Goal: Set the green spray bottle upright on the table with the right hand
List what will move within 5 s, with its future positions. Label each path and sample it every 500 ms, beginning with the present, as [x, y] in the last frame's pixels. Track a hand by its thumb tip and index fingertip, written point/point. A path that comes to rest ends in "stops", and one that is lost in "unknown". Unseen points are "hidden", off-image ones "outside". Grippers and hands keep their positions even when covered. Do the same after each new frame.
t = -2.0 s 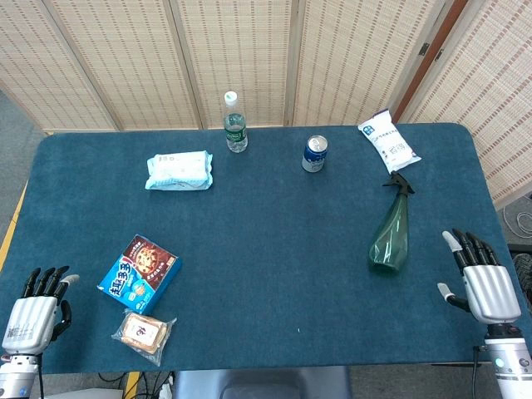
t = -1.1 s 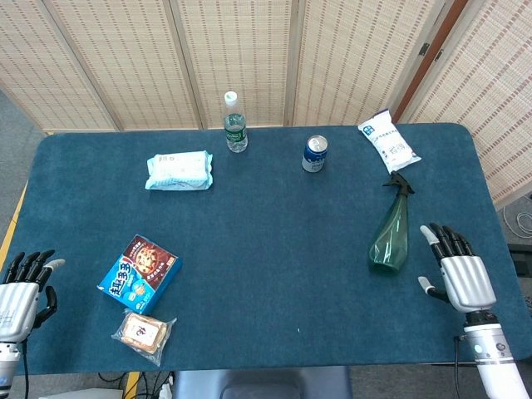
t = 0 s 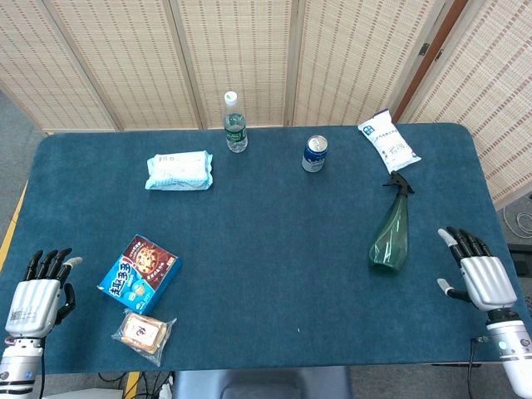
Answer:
green spray bottle: [391, 232] [391, 232] [391, 232] [391, 232] [391, 232] [374, 224] [360, 217] stops
left robot hand: [67, 284]/[81, 259] [69, 284]/[82, 260] [68, 286]/[82, 262] [62, 290]/[75, 265] [61, 291]/[74, 267] [54, 296]/[67, 271] [44, 302]/[58, 276] [52, 299]/[66, 274] [57, 296]/[70, 270] [58, 286]/[72, 262] [66, 274]/[78, 252]
right robot hand: [439, 280]/[440, 230] [441, 283]/[442, 234] [438, 283]/[438, 234] [424, 278]/[421, 231] [408, 272]/[403, 228] [372, 259]/[366, 216] [347, 246]/[341, 203] [376, 242]/[371, 196] [392, 230]/[385, 185] [397, 217]/[385, 175] [401, 215]/[388, 176]

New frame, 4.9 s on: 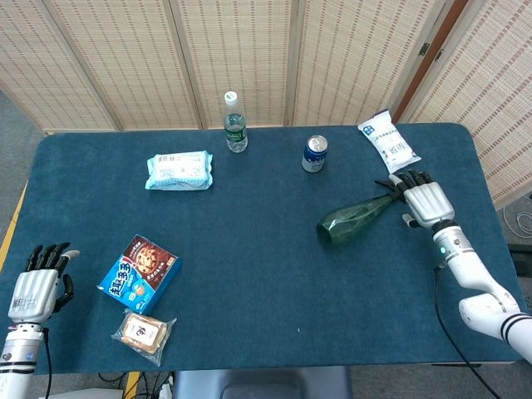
green spray bottle: [357, 216] [357, 216] [356, 216] [357, 216] [359, 213] [360, 209] [370, 209] [381, 210] [404, 205] [424, 210] [417, 216]
left robot hand: [66, 275]/[78, 253] [66, 270]/[78, 250] [64, 271]/[75, 251] [63, 273]/[74, 252] [65, 273]/[76, 253] [65, 275]/[76, 254] [66, 278]/[78, 256] [63, 281]/[75, 258] [58, 284]/[71, 260] [49, 292]/[63, 265] [40, 304]/[53, 276]
right robot hand: [404, 215]/[391, 175] [390, 216]/[375, 179] [380, 217]/[365, 185] [380, 217]/[371, 194] [382, 215]/[374, 191] [382, 210]/[374, 186] [392, 208]/[383, 185] [401, 205]/[389, 184] [424, 201]/[399, 182] [448, 202]/[423, 175] [440, 206]/[418, 177]

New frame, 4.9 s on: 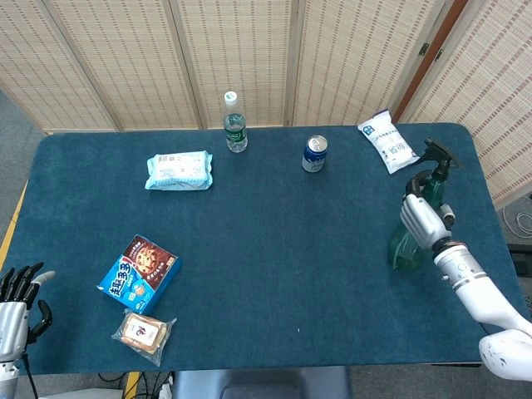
green spray bottle: [420, 215] [408, 216] [405, 215] [402, 213] [391, 217] [399, 232] [407, 233] [411, 233] [409, 233] stops
left robot hand: [41, 300]/[54, 273] [37, 314]/[50, 285] [37, 327]/[50, 297] [44, 338]/[58, 308] [50, 346]/[63, 315] [50, 344]/[62, 313] [55, 342]/[67, 312] [59, 340]/[72, 310] stops
right robot hand: [444, 205]/[422, 175] [429, 208]/[405, 182] [422, 212]/[395, 190] [420, 211]/[393, 193] [407, 217]/[380, 204] [418, 236]/[391, 221] [428, 238]/[400, 222] [434, 238]/[405, 222] [431, 237]/[402, 221] [430, 238]/[400, 221] [431, 240]/[396, 223]

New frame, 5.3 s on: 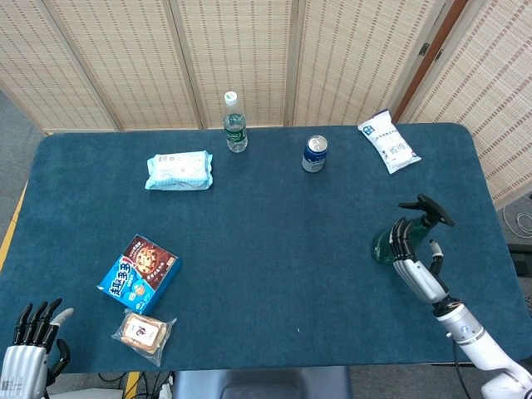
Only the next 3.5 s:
left robot hand: [59, 339]/[72, 310] [57, 342]/[70, 313] [56, 342]/[68, 312] [61, 332]/[73, 303] [66, 320]/[79, 292] [72, 308]/[86, 281] [63, 307]/[77, 279] [67, 301]/[81, 276]
right robot hand: [432, 241]/[394, 224] [424, 242]/[382, 224] [420, 244]/[374, 226] [422, 261]/[375, 244] [441, 324]/[415, 272] [465, 397]/[464, 303] [505, 319]/[525, 277] [484, 298]/[500, 255]

